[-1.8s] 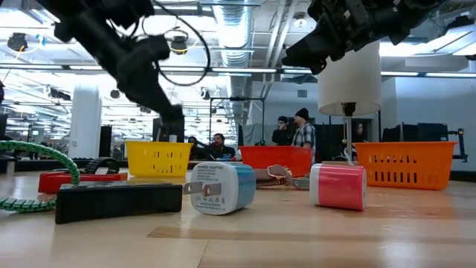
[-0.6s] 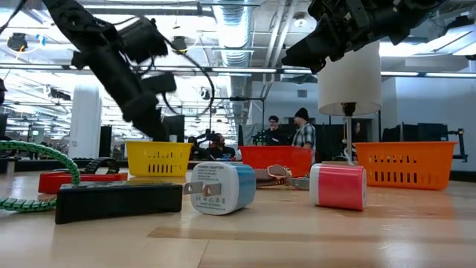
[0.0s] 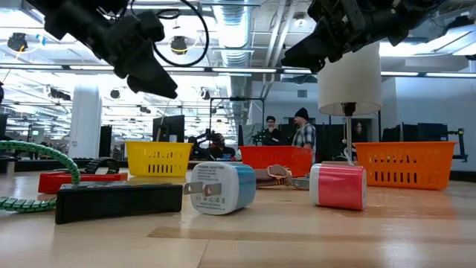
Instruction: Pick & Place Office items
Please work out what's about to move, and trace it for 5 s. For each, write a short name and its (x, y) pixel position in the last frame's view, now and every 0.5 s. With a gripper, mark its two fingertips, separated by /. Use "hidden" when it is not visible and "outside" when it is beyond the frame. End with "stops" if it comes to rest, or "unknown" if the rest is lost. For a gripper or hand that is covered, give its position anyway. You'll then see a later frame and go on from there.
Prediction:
pink strap wristwatch: (272, 176) (272, 176) (272, 176) (272, 176) (274, 176) (275, 162) (290, 138) (308, 106) (278, 81) (265, 125) (282, 141)
robot's left gripper: (176, 96)/(176, 89) (175, 91)/(173, 82) (172, 95)/(170, 87) (166, 107)/(164, 100) (172, 100)/(170, 92) (173, 98)/(172, 89) (174, 97)/(172, 88) (174, 97)/(173, 88) (175, 95)/(174, 86) (176, 93)/(175, 84) (178, 91)/(176, 81)
robot's right gripper: (285, 54)/(281, 62) (268, 81)/(260, 90) (274, 152)/(268, 153) (277, 181)/(272, 175) (279, 182)/(276, 179) (283, 162)/(282, 161) (292, 131)/(292, 131) (305, 84)/(305, 84) (275, 68)/(275, 68) (264, 120)/(264, 120) (281, 131)/(281, 131)

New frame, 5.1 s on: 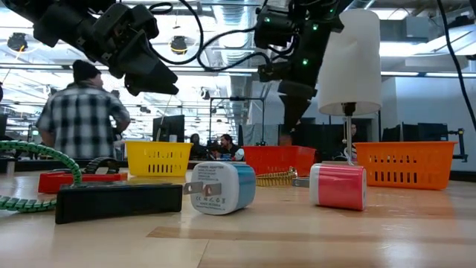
red rectangular box: (82, 182) (82, 182) (82, 182) (82, 182) (82, 182) (82, 182) (82, 182) (84, 182) (92, 180) (134, 115) (154, 78)
robot's left gripper: (178, 91)/(176, 81) (177, 92)/(176, 82) (177, 92)/(176, 82) (177, 92)/(176, 82) (172, 85)/(168, 71) (129, 85)/(104, 61) (134, 137)/(110, 126) (123, 183)/(90, 189) (120, 185)/(101, 188) (159, 122)/(152, 112) (173, 81)/(169, 61)
robot's right gripper: (286, 133)/(286, 132) (281, 130)/(283, 129) (281, 76)/(278, 81) (306, 77)/(300, 84) (291, 81)/(286, 89) (281, 72)/(274, 78) (276, 74)/(268, 80) (273, 64)/(261, 77) (263, 55)/(253, 68) (239, 51)/(225, 51) (182, 71)/(174, 54)

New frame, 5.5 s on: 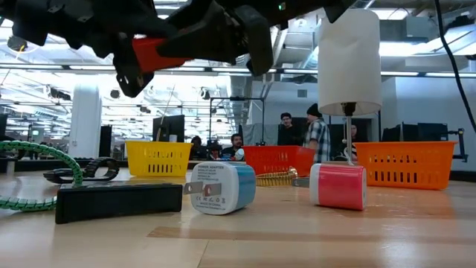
red rectangular box: (167, 52) (168, 49) (170, 45) (190, 70) (263, 68) (346, 70) (387, 99) (403, 124) hidden hidden hidden
robot's left gripper: (182, 60)/(177, 37) (185, 47)/(179, 22) (185, 47)/(179, 19) (186, 50)/(178, 15) (187, 51)/(180, 18) (188, 52)/(181, 19) (188, 52)/(182, 20) (188, 52)/(181, 20) (188, 51)/(182, 18) (188, 51)/(181, 18) (181, 43)/(168, 11)
robot's right gripper: (159, 51)/(156, 36) (155, 40)/(154, 33) (156, 40)/(155, 37) (177, 79)/(175, 76) (250, 95)/(245, 92) (352, 77)/(348, 77) (386, 101)/(383, 101) (389, 133)/(387, 133) (376, 170)/(377, 170) (370, 138)/(372, 139) (339, 68)/(332, 77)

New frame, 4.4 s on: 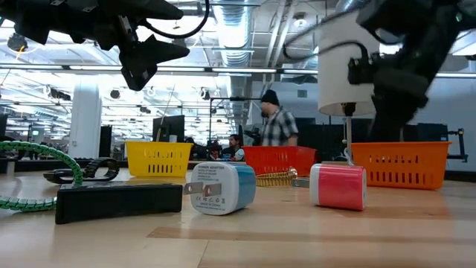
blue and white power adapter: (222, 188) (222, 188) (222, 188) (222, 188) (222, 188) (222, 188) (222, 188) (226, 188) (229, 188) (227, 187) (230, 179)
robot's left gripper: (188, 51)/(181, 18) (184, 47)/(173, 15) (180, 35)/outside outside outside outside outside outside stops
robot's right gripper: (369, 149)/(371, 149) (345, 79)/(340, 88) (324, 49)/(312, 63) (309, 15)/(296, 32) (285, 32)/(274, 43) (237, 40)/(215, 56) (246, 32)/(209, 48) (244, 108)/(196, 116) (254, 185)/(202, 183) (250, 184)/(209, 183) (232, 180)/(211, 181)

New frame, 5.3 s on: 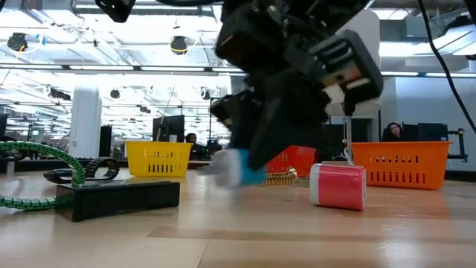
blue and white power adapter: (237, 168) (237, 65) (225, 42) (215, 20) (211, 13) (209, 11) (207, 24) (202, 55) (197, 87) (185, 108) (173, 130)
robot's left gripper: outside (185, 23)/(171, 24) (204, 28)/(199, 41) (215, 24)/(211, 34) (222, 13)/(218, 22) (222, 15)/(219, 21) (222, 15)/(219, 21) (210, 49)/(211, 55) (201, 87)/(204, 90) (180, 83)/(182, 82) (172, 137)/(174, 138)
robot's right gripper: (247, 162)/(229, 165) (238, 56)/(234, 69) (226, 25)/(224, 45) (214, 4)/(212, 26) (210, 2)/(208, 24) (211, 2)/(209, 24) (211, 1)/(209, 34) (256, 50)/(256, 79) (276, 82)/(278, 99) (289, 57)/(293, 68) (299, 56)/(295, 67)

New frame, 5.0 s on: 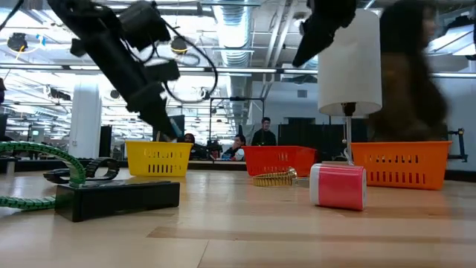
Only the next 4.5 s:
gold wristwatch: (277, 177) (277, 177) (277, 177) (277, 177) (277, 177) (277, 177) (276, 177) (275, 168) (277, 127) (280, 122)
robot's left gripper: (172, 137)/(174, 138) (170, 147)/(173, 149) (169, 146)/(173, 149) (181, 128)/(183, 128) (185, 88)/(186, 83) stops
robot's right gripper: (299, 56)/(295, 67) (300, 104)/(291, 109) (313, 109)/(302, 116) (285, 90)/(278, 103) (266, 153)/(263, 156) (266, 183)/(266, 178) (271, 188)/(271, 185) (275, 184)/(274, 184) (277, 118)/(277, 118) (279, 133)/(279, 133)

